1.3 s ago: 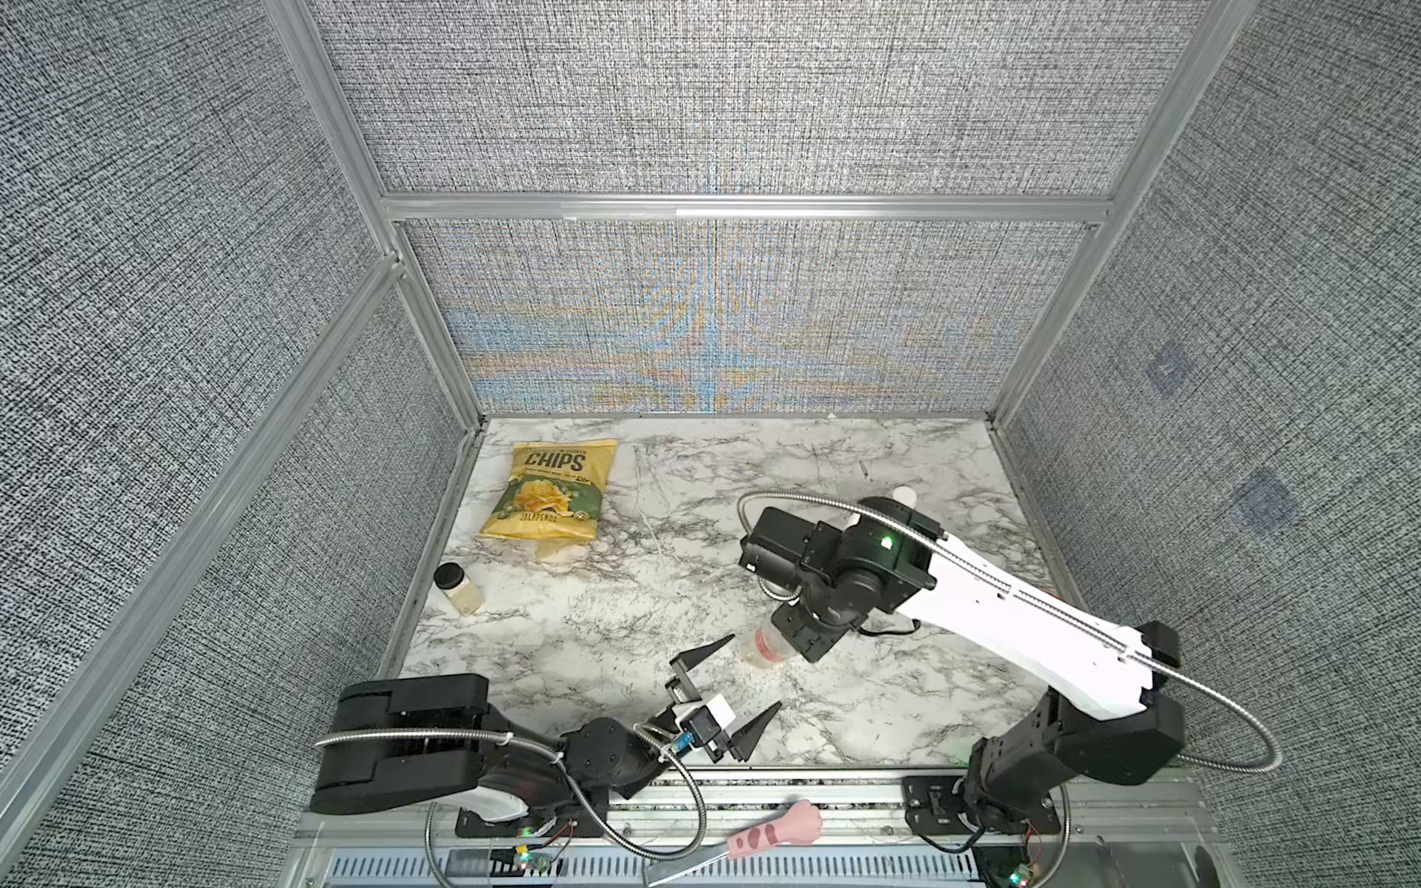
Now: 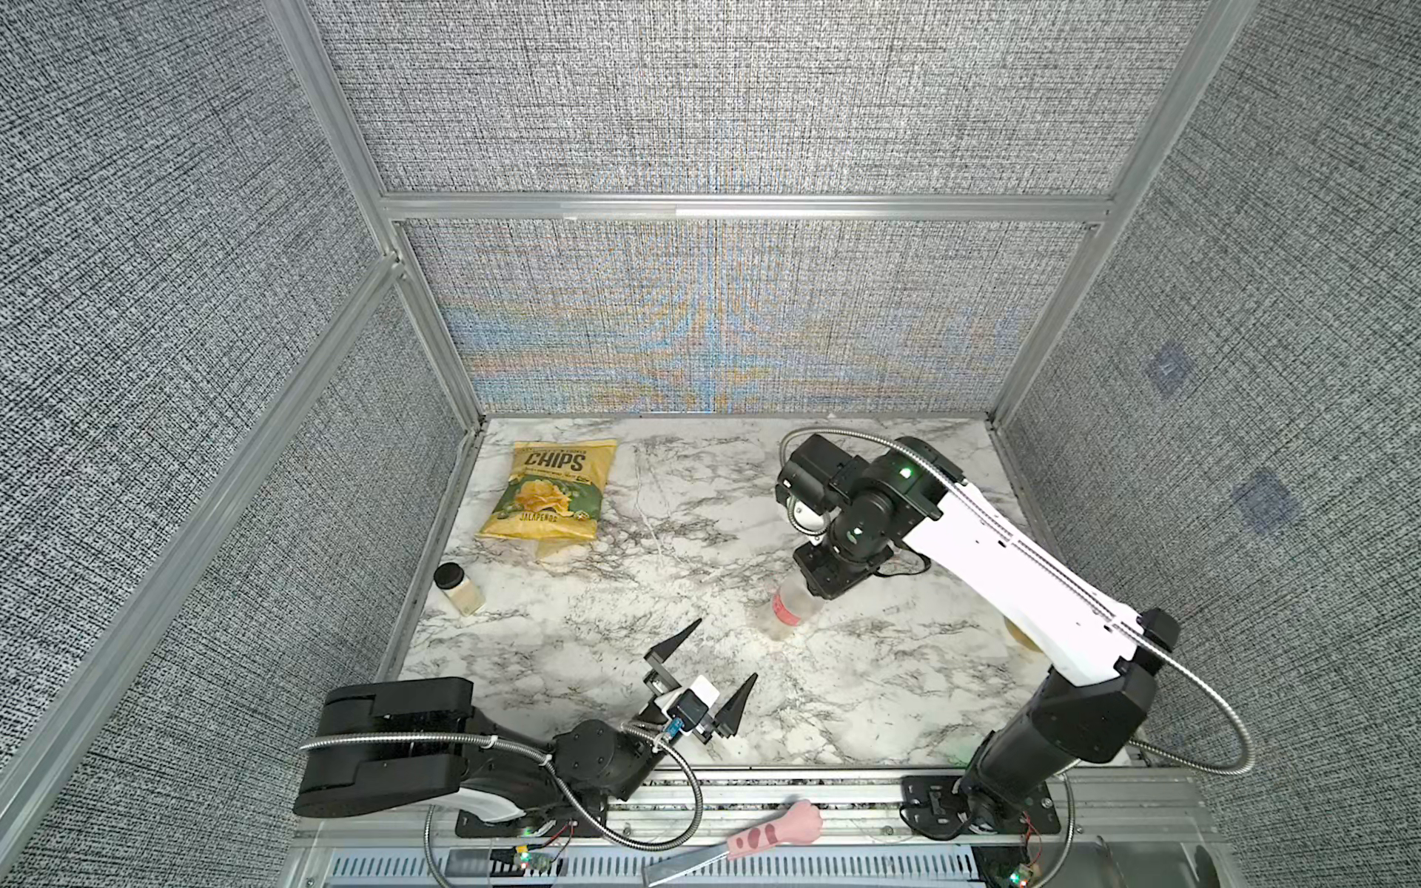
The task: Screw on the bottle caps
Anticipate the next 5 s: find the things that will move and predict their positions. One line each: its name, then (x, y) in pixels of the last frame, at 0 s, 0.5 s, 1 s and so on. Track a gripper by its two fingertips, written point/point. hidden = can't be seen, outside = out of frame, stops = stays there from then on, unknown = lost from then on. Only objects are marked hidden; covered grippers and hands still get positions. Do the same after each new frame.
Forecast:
robot's left gripper: (703, 622)/(754, 674) (709, 627)/(757, 680) (710, 629)/(758, 681) (710, 629)/(758, 681) (712, 631)/(758, 683) (713, 632)/(758, 685) (703, 588)/(764, 630) (565, 482)/(637, 485) (507, 522)/(570, 511) (517, 537)/(576, 530) (519, 526)/(578, 523)
robot's right gripper: (815, 588)/(831, 578) (814, 605)/(829, 594) (801, 607)/(820, 594) (794, 608)/(819, 589) (793, 603)/(820, 583) (791, 589)/(822, 566) (841, 517)/(910, 487) (957, 471)/(1037, 482) (960, 518)/(1026, 530) (943, 530)/(1006, 539) (930, 532)/(991, 538)

